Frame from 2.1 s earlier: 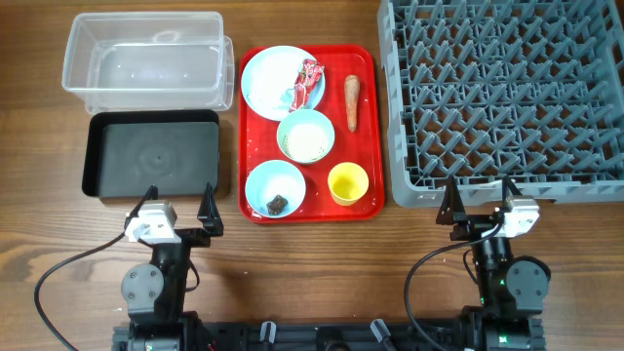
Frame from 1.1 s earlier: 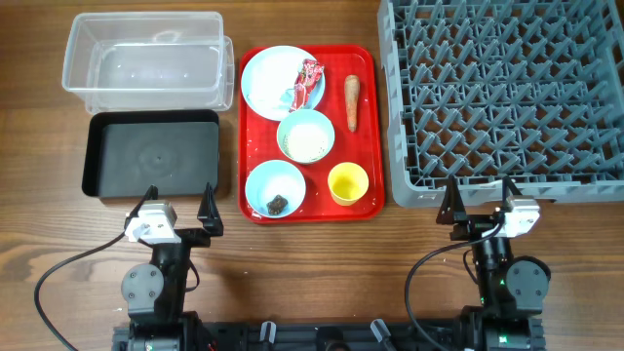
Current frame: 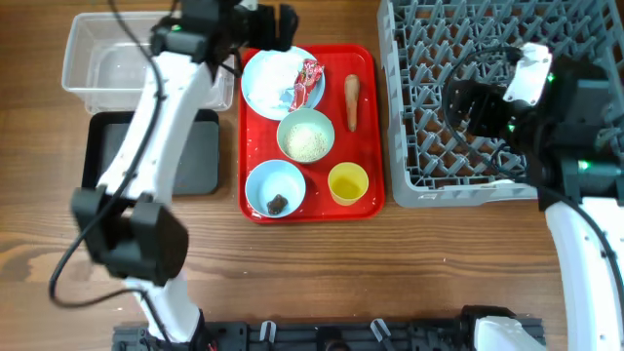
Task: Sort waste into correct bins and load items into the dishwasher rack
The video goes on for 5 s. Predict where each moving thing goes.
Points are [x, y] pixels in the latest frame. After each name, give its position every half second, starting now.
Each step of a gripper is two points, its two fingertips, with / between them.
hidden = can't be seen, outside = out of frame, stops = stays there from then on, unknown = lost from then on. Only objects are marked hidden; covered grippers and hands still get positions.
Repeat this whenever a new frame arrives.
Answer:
red wrapper: [306, 83] [296, 81] [287, 66] [191, 51] [181, 67] [181, 67] [181, 67] hidden [181, 67] stops
large crumpled white napkin: [275, 76] hidden [270, 84] [147, 90] stops
small white tissue: [271, 95] [271, 95] [271, 95] [271, 95] hidden hidden [207, 80] stops
carrot: [352, 101] [352, 101] [352, 101] [352, 101] [352, 101] [352, 101] [352, 101] [352, 101] [352, 101] [343, 98] [201, 146]
robot's left gripper: [249, 12]/[296, 22] [275, 77]/[312, 85] [282, 62]/[282, 62] [154, 53]/[195, 41] [254, 60]/[292, 67] [286, 97]/[286, 97] [157, 50]/[195, 42] [234, 32]/[277, 32] [340, 92]/[373, 105] [349, 96]/[352, 97] [144, 124]/[147, 121]
robot's right gripper: [444, 89]/[492, 96] [440, 102]/[485, 112] [440, 102]/[485, 112] [441, 96]/[486, 106] [441, 96]/[486, 106] [441, 96]/[486, 106] [441, 96]/[486, 106] [441, 96]/[486, 106] [439, 104]/[485, 115] stops

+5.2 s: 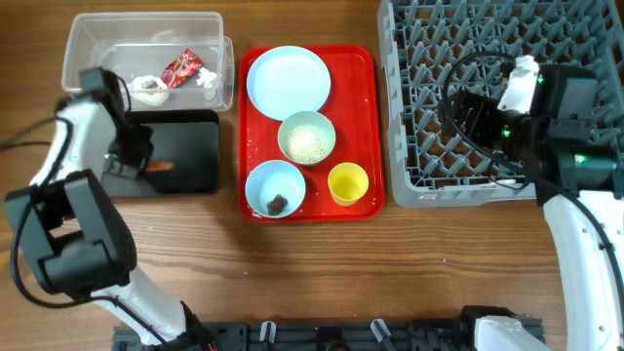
light blue bowl: [275, 188] [275, 188] [275, 188] [266, 184] [205, 147] [163, 126] [265, 85] [289, 74] stops
brown food scrap: [277, 205] [277, 205] [277, 205] [265, 197] hidden [138, 183] hidden hidden [142, 184] stops
pale green bowl: [306, 137] [306, 137] [306, 137] [311, 135] [315, 134] [315, 134] [315, 134] [316, 138] [314, 140] [296, 128] [210, 119]
white rice: [306, 142] [306, 142] [306, 142] [311, 141] [315, 139] [315, 139] [315, 139] [316, 144] [314, 147] [295, 135] [202, 126]
robot's left gripper: [144, 168]/[145, 164] [130, 157]/[147, 124] [282, 162]/[303, 169] [296, 185]/[296, 185] [216, 131]/[216, 131] [148, 120]/[148, 120] [282, 40]/[282, 40] [281, 74]/[320, 95] [346, 141]/[359, 142] [343, 129]/[343, 129] [207, 101]/[207, 101]

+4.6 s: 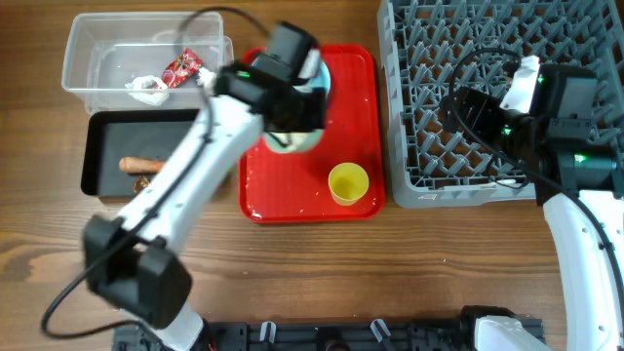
pale green bowl: [293, 126] [189, 117] [201, 136] [182, 124] [267, 135] [282, 156] [281, 154] [279, 153] [275, 151] hidden hidden
white rice: [292, 133] [179, 124] [185, 152] stops
robot's left gripper: [326, 120]/[326, 120] [197, 105]/[197, 105] [198, 122]/[198, 122] [168, 110]/[168, 110] [267, 129]/[268, 129] [300, 163]/[317, 168] [229, 105]/[282, 106] [151, 107]/[203, 90] stops
robot's right gripper: [442, 102]/[486, 117] [442, 101]/[486, 117] [441, 102]/[485, 118] [440, 103]/[483, 119] [440, 100]/[483, 115] [437, 96]/[479, 110] [371, 97]/[419, 94] [305, 149]/[320, 151] [305, 152]/[306, 152] [487, 22]/[487, 22] outside

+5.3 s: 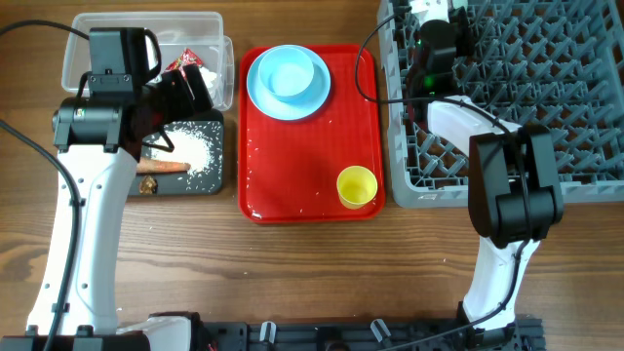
light blue bowl: [287, 73] [287, 73] [287, 73] [282, 79] [279, 83] hidden [454, 72] [425, 94] [423, 105] stops
pale green bowl: [441, 12] [417, 21] [414, 26] [414, 26] [414, 26] [414, 26] hidden [414, 26] [414, 26] [414, 26] hidden
light blue plate: [289, 83] [289, 83] [289, 83] [289, 83] [289, 83] [289, 83] [289, 83] [289, 83] [289, 83] [299, 75] [354, 34]
robot's right gripper: [462, 11]/[462, 11] [405, 28]/[449, 18] [308, 63]/[347, 70] [296, 79]/[313, 81] [317, 79]/[317, 79] [516, 59]/[517, 59] [457, 55]/[457, 55] [377, 105]/[415, 76] [287, 70]/[331, 58] [311, 107]/[327, 111] [339, 78]/[339, 78]

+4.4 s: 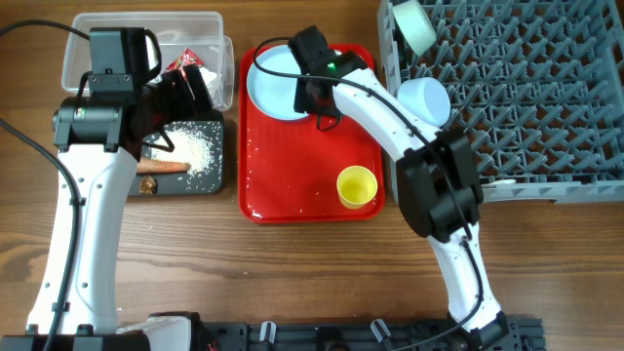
light blue plate: [289, 83] [343, 42] [394, 13] [433, 28] [472, 44] stops
yellow cup: [357, 186] [357, 186] [357, 186] [357, 186] [357, 186] [357, 186] [357, 179] [349, 143] [312, 181] [271, 181] [296, 185]
robot's left gripper: [151, 104]/[203, 86] [151, 104]/[203, 87] [151, 103]/[203, 86] [151, 103]/[203, 86] [151, 103]/[203, 86] [151, 103]/[203, 86] [151, 103]/[203, 86] [151, 103]/[203, 86] [152, 104]/[204, 87] [235, 180]/[277, 172] [260, 168]/[292, 157]
robot's right gripper: [306, 102]/[326, 106] [330, 101]/[331, 101] outside [524, 6]/[524, 6] [393, 65]/[434, 58] [343, 168]/[372, 159] [367, 174]/[370, 173] [376, 136]/[377, 136] [338, 174]/[353, 171] [391, 114]/[409, 116] [388, 113]/[411, 114]

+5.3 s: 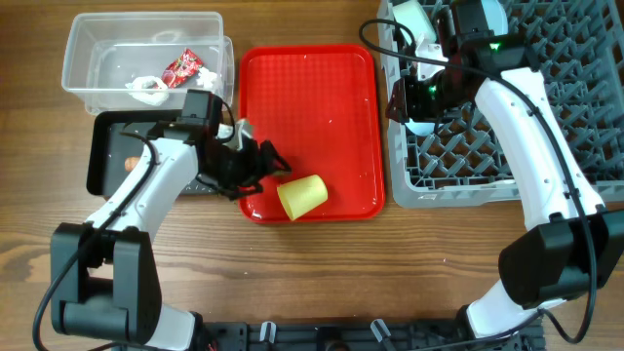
yellow cup: [302, 196] [298, 199] [259, 203] [291, 198] [305, 201] [330, 202] [330, 202] [323, 185] [289, 136] [268, 112] [263, 107]
robot's left gripper: [263, 189]/[289, 172] [297, 171]/[297, 171] [282, 148]/[293, 138] [274, 165]/[292, 172] [300, 190]/[304, 192] [306, 181]/[314, 181] [302, 176]/[316, 173] [346, 187]/[346, 187] [291, 118]/[291, 117] [271, 101]/[271, 101] [265, 98]/[265, 98]
robot's right gripper: [388, 113]/[411, 114] [389, 114]/[411, 114] [384, 113]/[406, 113] [383, 112]/[405, 112] [383, 111]/[405, 111] [378, 102]/[407, 103] [376, 104]/[409, 105] [375, 105]/[408, 106] [326, 102]/[351, 94] [288, 112]/[304, 94] [275, 112]/[285, 94]

